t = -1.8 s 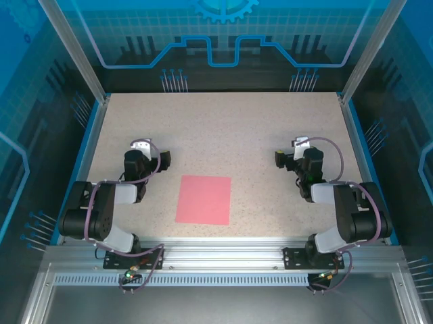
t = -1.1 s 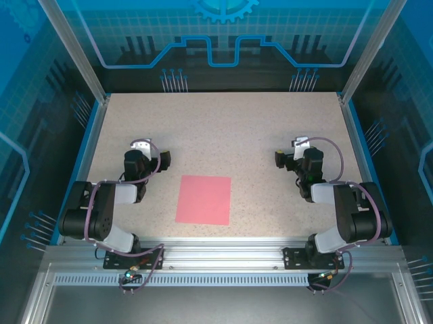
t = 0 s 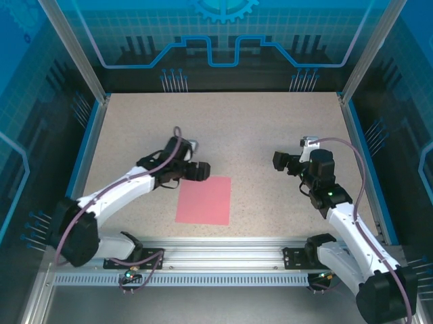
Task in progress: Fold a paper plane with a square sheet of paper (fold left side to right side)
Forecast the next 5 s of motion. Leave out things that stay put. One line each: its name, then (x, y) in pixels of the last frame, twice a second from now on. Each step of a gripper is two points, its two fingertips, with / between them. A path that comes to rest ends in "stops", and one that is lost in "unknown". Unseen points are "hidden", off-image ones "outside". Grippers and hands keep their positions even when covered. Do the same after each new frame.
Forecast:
pink paper sheet: (204, 200) (206, 197) (209, 194) (224, 179) (227, 176) (227, 176) (228, 175) (226, 174) (227, 171) (238, 156) (237, 151)
robot's left gripper: (187, 167)/(205, 170) (204, 189)/(213, 193) (211, 190)/(217, 192) (229, 171)/(235, 173) (213, 162)/(228, 165) (206, 182)/(219, 179) (208, 187)/(219, 184) (208, 187)/(220, 183) (204, 175)/(217, 171) (194, 144)/(205, 143) (205, 136)/(209, 143)
robot's right gripper: (278, 152)/(302, 153) (279, 155)/(302, 157) (279, 157)/(302, 159) (280, 160)/(304, 163) (269, 163)/(292, 166) (237, 157)/(258, 156) (229, 163)/(249, 161) (228, 172)/(244, 169) (229, 169)/(235, 168) (241, 145)/(246, 144) (238, 150)/(239, 146)

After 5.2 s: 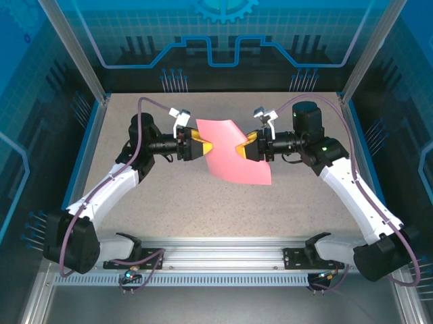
pink paper sheet: (232, 153) (235, 153) (231, 161) (227, 169) (227, 174) (230, 175) (233, 176) stops
robot's left gripper: (210, 138)/(212, 146) (212, 147)/(212, 147) (213, 165)/(213, 165) (209, 168)/(209, 168) (207, 168)/(209, 167) (221, 171)/(228, 168) (226, 169)/(228, 168) (227, 169)/(227, 169) (224, 168)/(228, 167) (217, 172)/(227, 170) (225, 177)/(232, 176)
robot's right gripper: (237, 149)/(238, 145) (245, 146)/(253, 140) (251, 161)/(266, 161) (241, 176)/(245, 177) (239, 175)/(242, 176) (239, 175)/(242, 176) (239, 170)/(245, 171) (231, 170)/(237, 173) (236, 169)/(236, 169) (245, 172)/(245, 172) (246, 173)/(246, 173)

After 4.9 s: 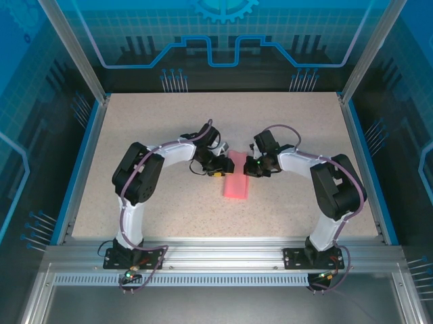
robot's right gripper: (246, 173)/(246, 173) (248, 170)/(257, 172) (265, 165)/(278, 169) (268, 165)/(281, 170) (268, 165)/(281, 170) (268, 165)/(281, 170) (267, 166)/(280, 170) (264, 168)/(276, 172) (262, 171)/(273, 174) (262, 171)/(273, 174) (258, 170)/(269, 174)

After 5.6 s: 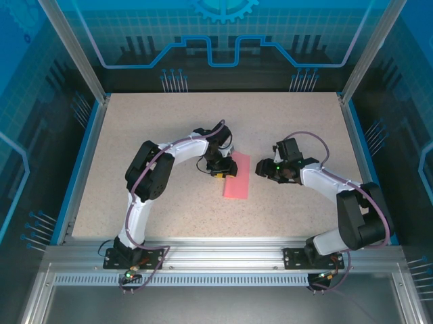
robot's left gripper: (224, 178)/(233, 178) (224, 178)/(234, 178) (224, 178)/(234, 178) (224, 178)/(234, 178) (221, 176)/(233, 176) (230, 163)/(235, 163) (232, 175)/(235, 175) (229, 178)/(231, 178) (224, 178)/(226, 178) (223, 174)/(225, 174) (231, 179)/(233, 178)
robot's right gripper: (258, 171)/(268, 174) (256, 171)/(266, 174) (247, 172)/(250, 173) (244, 174)/(246, 175) stops

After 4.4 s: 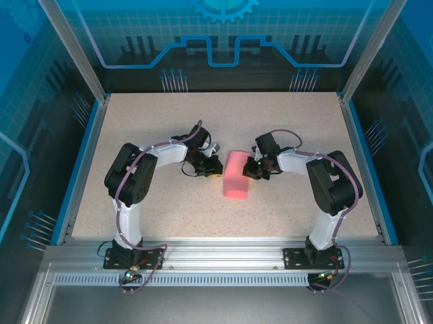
robot's left gripper: (220, 175)/(222, 175) (231, 178)/(233, 178) (231, 179)/(233, 179) (231, 179)/(233, 179) (231, 179)/(233, 179) (227, 186)/(230, 186) (224, 198)/(227, 198) (224, 185)/(228, 185) (230, 178)/(234, 178) stops
robot's right gripper: (245, 175)/(246, 175) (245, 175)/(246, 175) (245, 173)/(246, 173) (237, 162)/(238, 162) (238, 165)/(238, 165) (238, 165)/(238, 166) (238, 166)/(238, 166) (238, 166)/(238, 166) (238, 166)/(238, 166) (239, 162)/(241, 163) (247, 173)/(248, 173)

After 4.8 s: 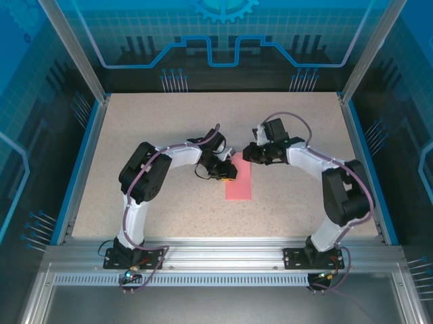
robot's left gripper: (232, 180)/(235, 180) (232, 180)/(235, 180) (231, 179)/(236, 179) (233, 174)/(235, 174) (233, 174)/(234, 174) (233, 171)/(234, 171) (229, 156)/(230, 156) (228, 152)/(229, 152) (218, 147)/(221, 147) (230, 168)/(234, 167) (229, 174)/(233, 174)
robot's right gripper: (243, 157)/(245, 158) (245, 188)/(246, 188) (247, 191)/(248, 191) (247, 191)/(248, 191) (247, 191)/(248, 191) (248, 191)/(248, 191) (248, 191)/(248, 191) (248, 191)/(249, 191) (242, 185)/(250, 187) (247, 170)/(261, 178) (246, 174)/(260, 183)

